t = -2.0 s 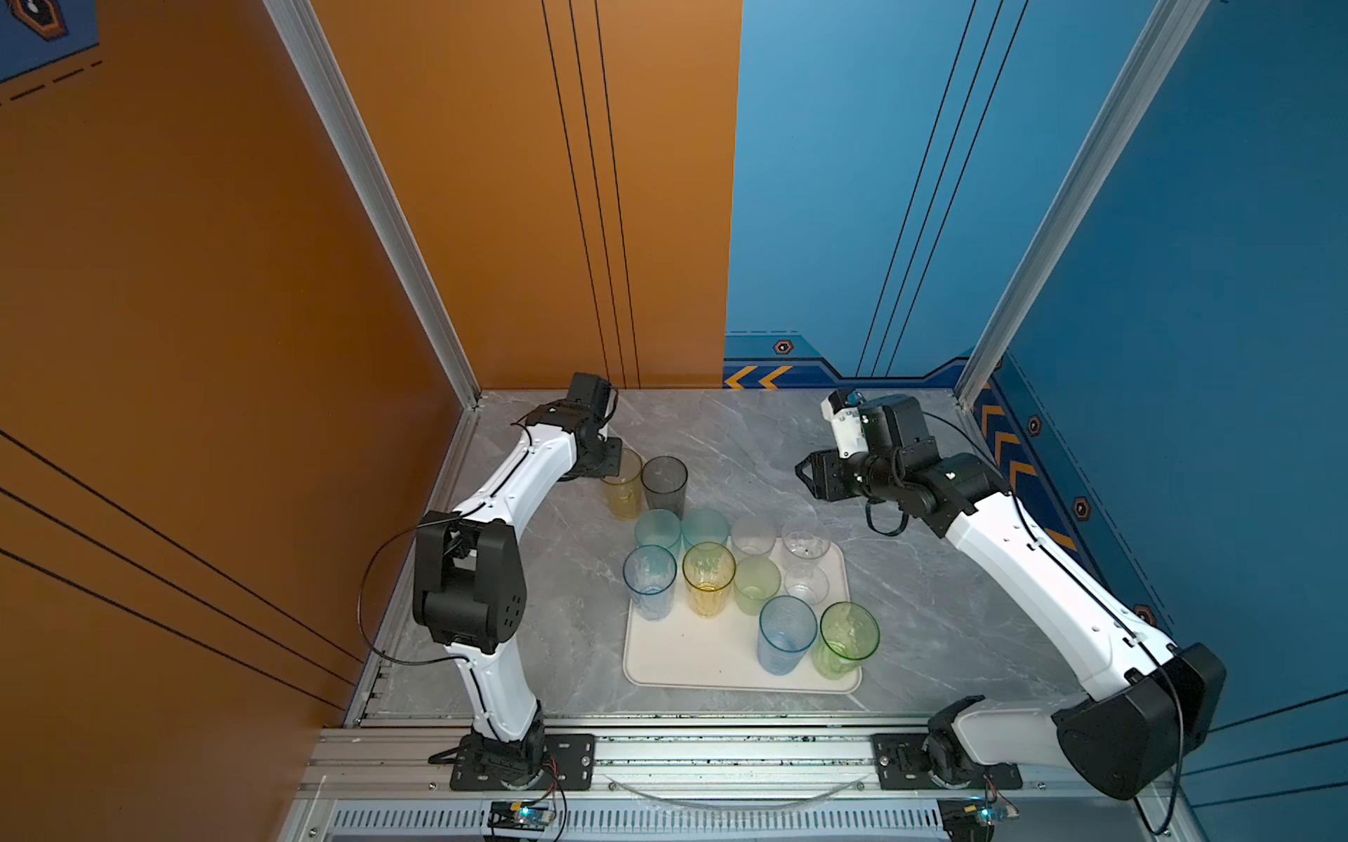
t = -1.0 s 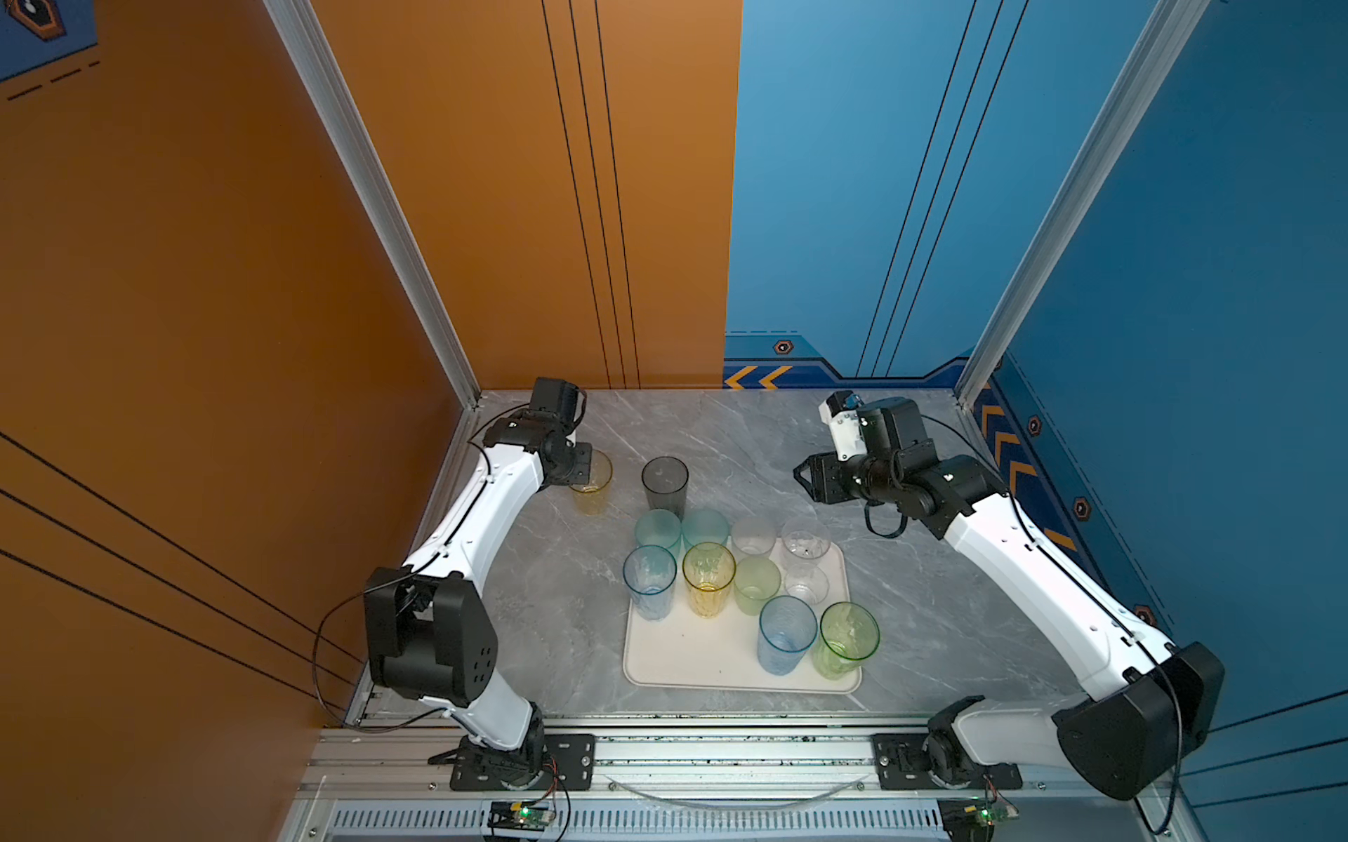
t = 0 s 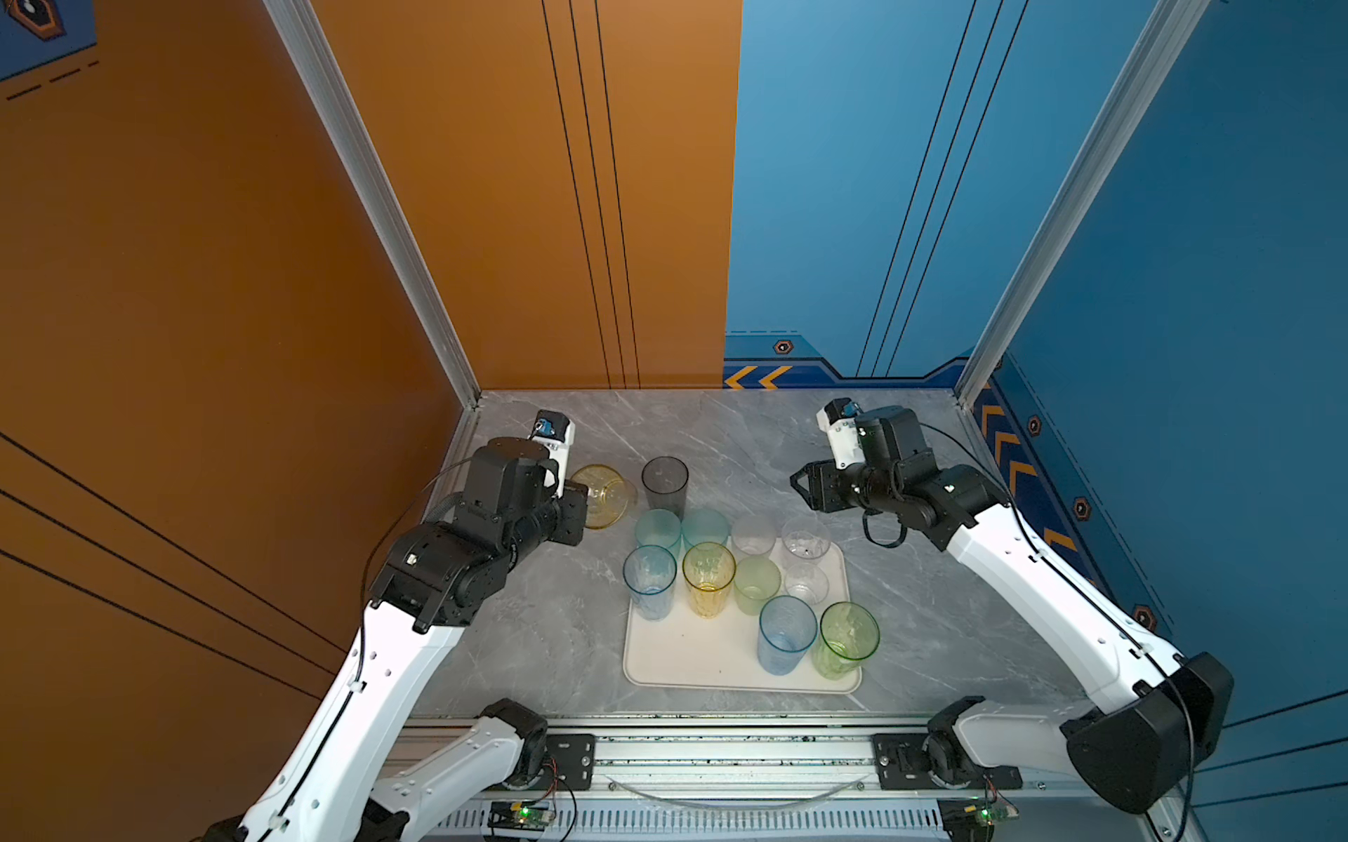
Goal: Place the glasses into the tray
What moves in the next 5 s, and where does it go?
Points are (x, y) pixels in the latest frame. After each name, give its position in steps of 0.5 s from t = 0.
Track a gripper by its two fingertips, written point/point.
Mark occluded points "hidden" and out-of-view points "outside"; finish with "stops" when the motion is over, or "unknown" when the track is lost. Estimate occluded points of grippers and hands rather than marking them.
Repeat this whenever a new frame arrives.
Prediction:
tall yellow glass: (602, 497) (655, 545) (696, 602) (718, 626) (727, 629) stops
robot's left gripper: (573, 487)/(575, 487) (631, 525)/(633, 526) (679, 577)/(680, 578) (705, 597)/(706, 599) (712, 599)/(714, 600) (710, 597)/(711, 598) (710, 596)/(712, 597) (719, 602)/(720, 604) stops

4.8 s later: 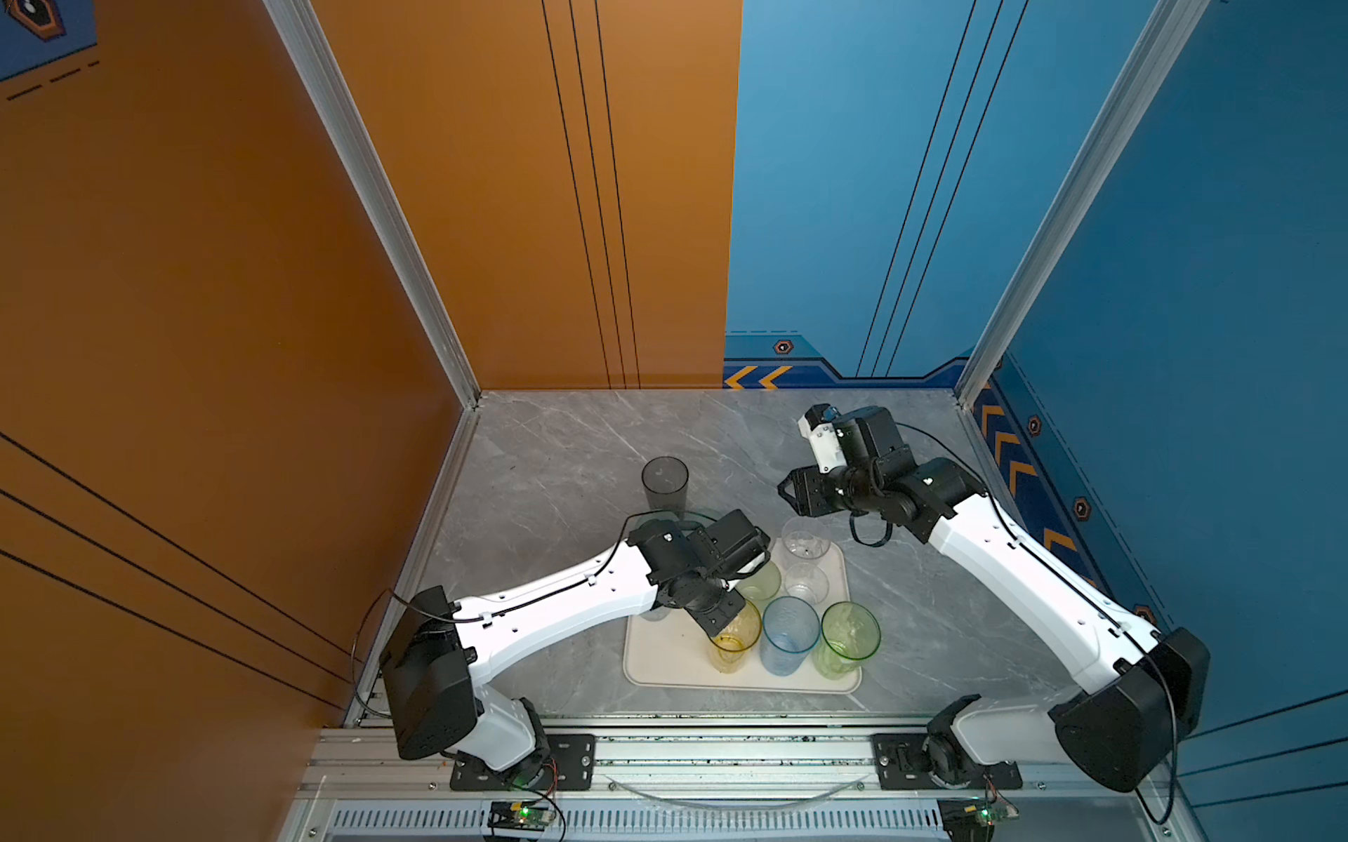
robot's left gripper: (718, 605)/(719, 606) (715, 605)/(717, 607) (711, 605)/(716, 610) (711, 601)/(716, 607) (710, 599)/(716, 605) (698, 580)/(704, 585) (658, 532)/(665, 536) (606, 503)/(613, 505) (594, 501)/(602, 502) (579, 504)/(586, 505) (608, 464)/(615, 464)
robot's right gripper: (782, 489)/(809, 483) (778, 490)/(806, 484) (776, 491)/(803, 484) (775, 491)/(802, 485) (775, 491)/(802, 484) (771, 493)/(798, 486) (768, 486)/(795, 479) (758, 461)/(785, 453) (742, 458)/(765, 451) (701, 464)/(715, 458) (721, 468)/(738, 461)

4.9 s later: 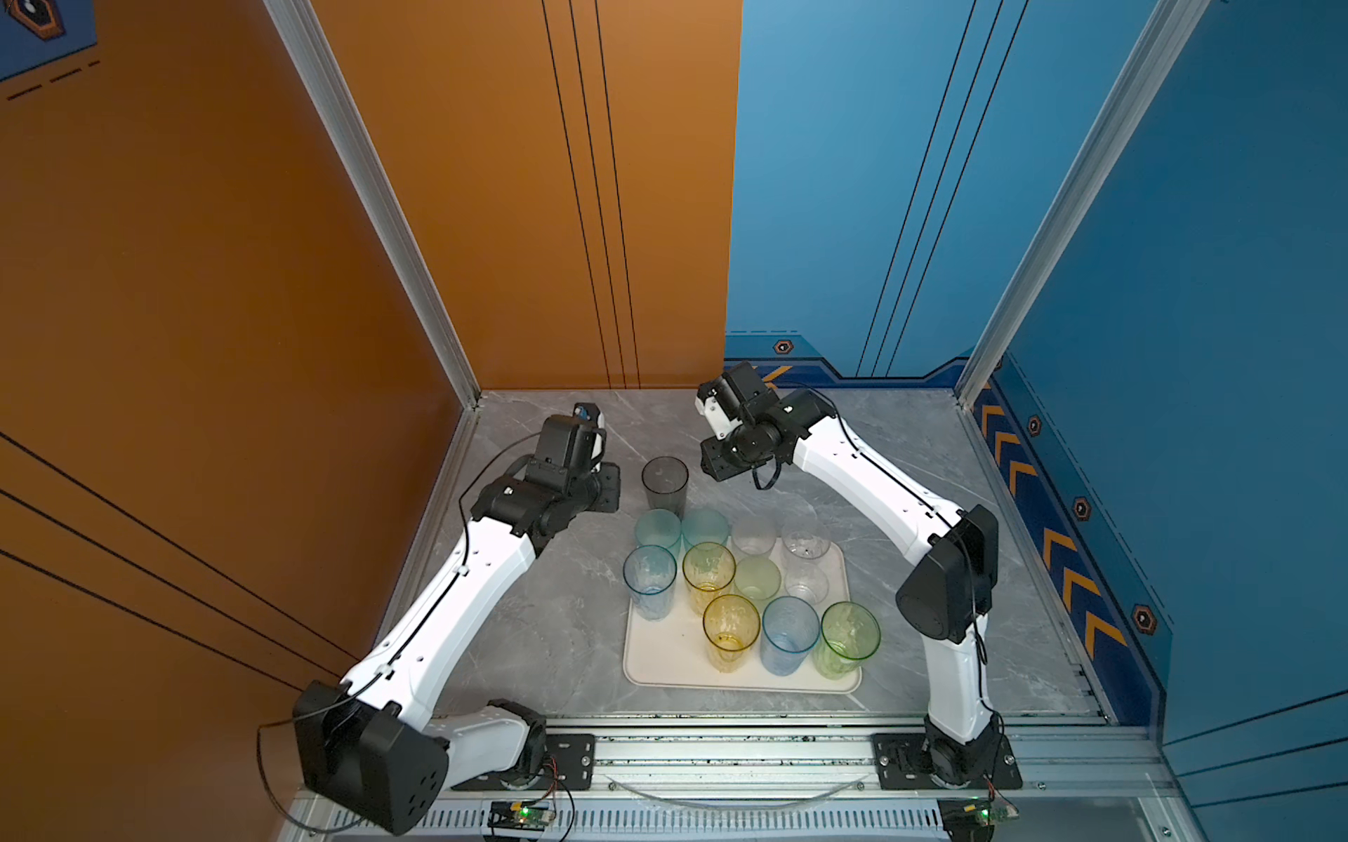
tall dark grey glass: (666, 488) (666, 488) (666, 488) (666, 488) (666, 488) (666, 488) (666, 488) (666, 488) (660, 481) (645, 464) (602, 482)
robot's left gripper: (600, 477)/(608, 477) (632, 469)/(640, 470) (640, 464)/(649, 465) (641, 464)/(651, 466) (641, 470)/(650, 472) (642, 470)/(650, 472) (646, 470)/(651, 472) (647, 473)/(649, 473) (645, 470)/(647, 470) (626, 447)/(628, 447) (574, 469)/(577, 469)
robot's right gripper: (707, 466)/(724, 459) (789, 465)/(810, 462) (809, 470)/(829, 468) (814, 469)/(834, 467) (815, 472)/(835, 470) (815, 471)/(835, 470) (816, 474)/(836, 473) (816, 476)/(836, 475) (816, 478)/(836, 477) (815, 477)/(834, 476) (803, 480)/(823, 478)

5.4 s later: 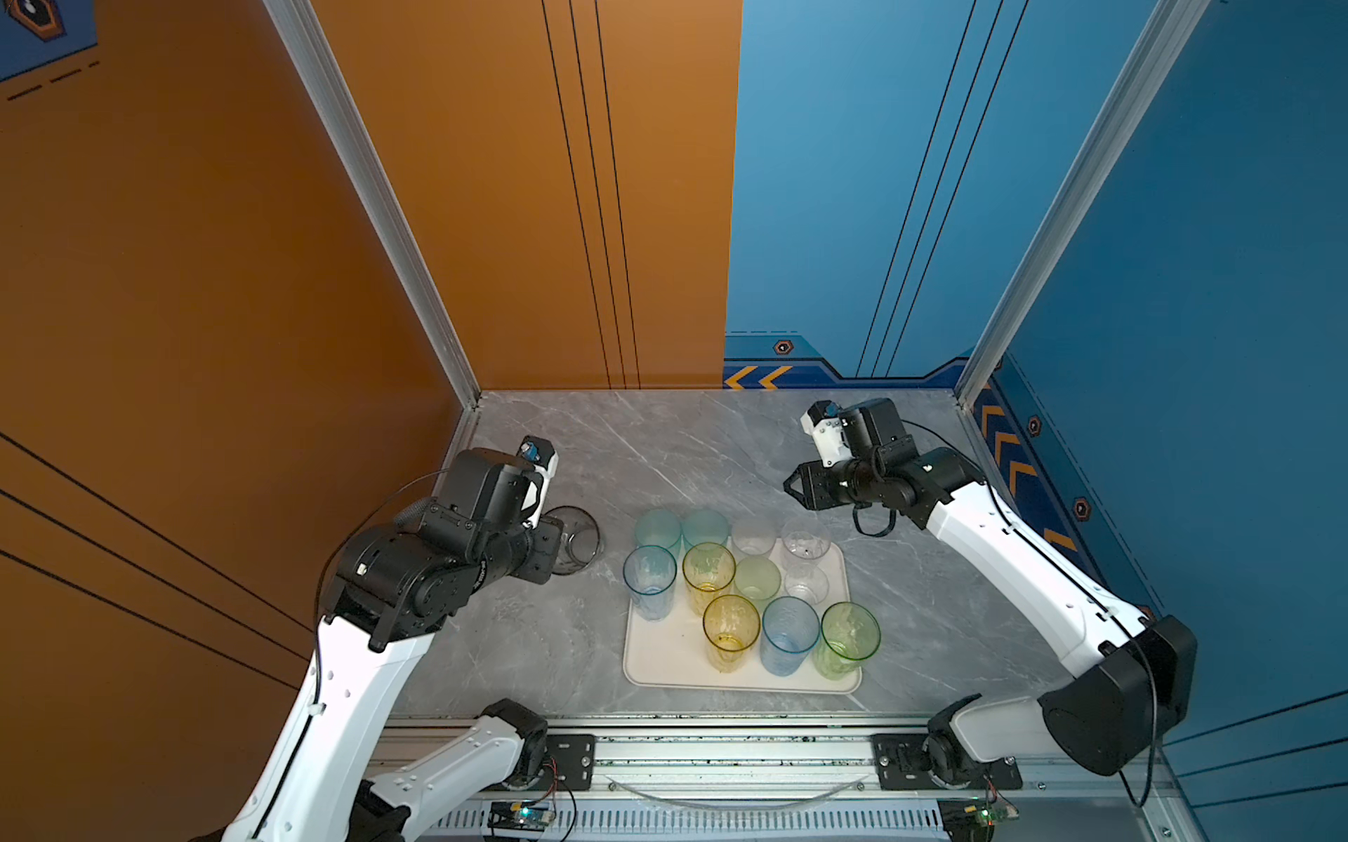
tall dark grey glass: (569, 539) (575, 604) (619, 623) (656, 636) (659, 630) stops
robot's left gripper: (543, 528)/(545, 529) (549, 588)/(552, 589) (607, 610)/(609, 611) (636, 618)/(638, 619) (637, 617)/(639, 618) (639, 609)/(641, 610) stops

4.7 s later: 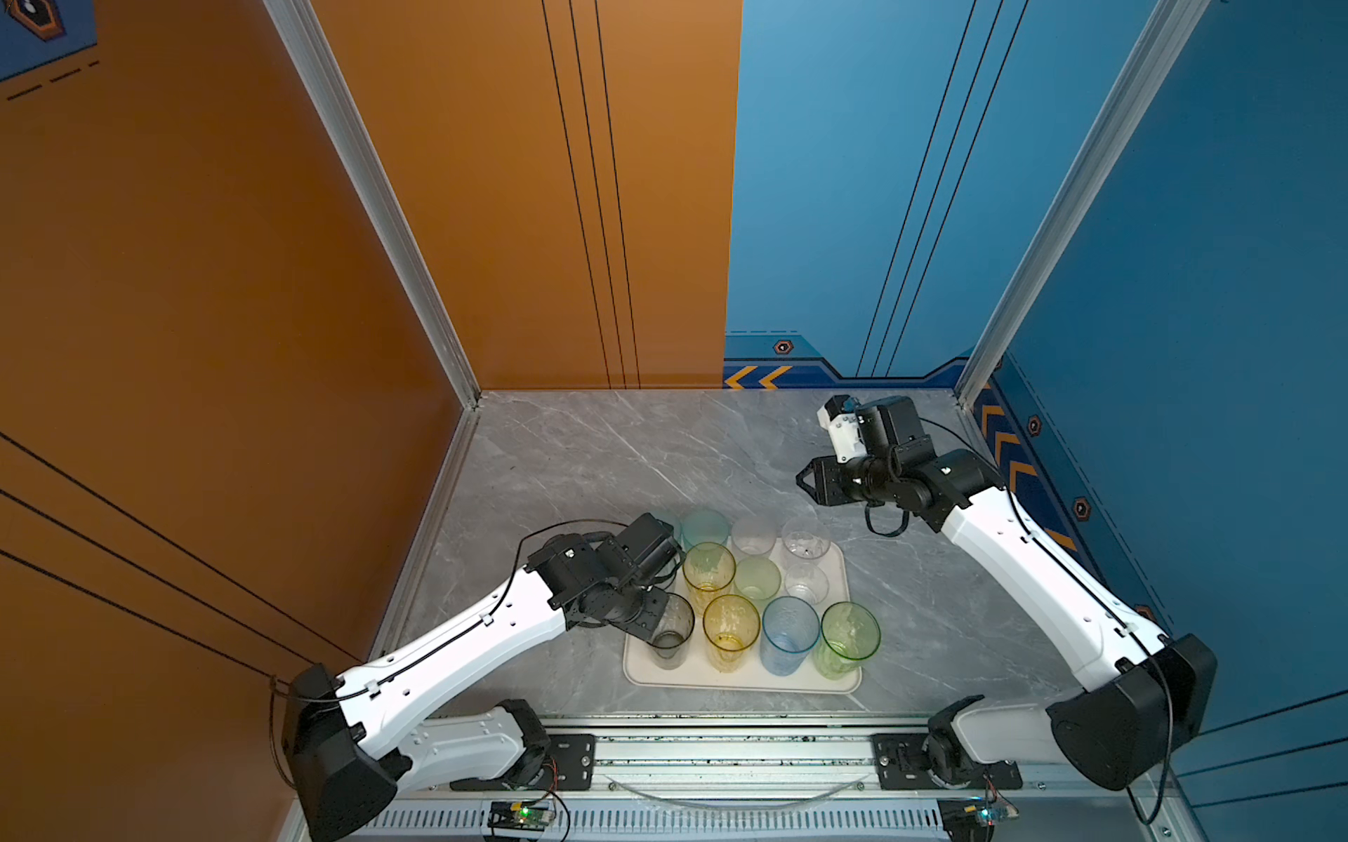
robot's left gripper: (640, 609)/(646, 612) (641, 595)/(647, 598) (594, 515)/(609, 519) (525, 513)/(555, 511) (484, 539)/(530, 526) (487, 519)/(537, 507) (523, 512)/(572, 507) stops
robot's right gripper: (800, 479)/(821, 477) (801, 479)/(823, 476) (808, 478)/(832, 477) (821, 488)/(848, 488) (837, 482)/(864, 485) (849, 483)/(877, 487) (852, 480)/(879, 485) (860, 492)/(888, 500) (890, 493)/(921, 504) (918, 510)/(951, 522) (909, 504)/(943, 514)

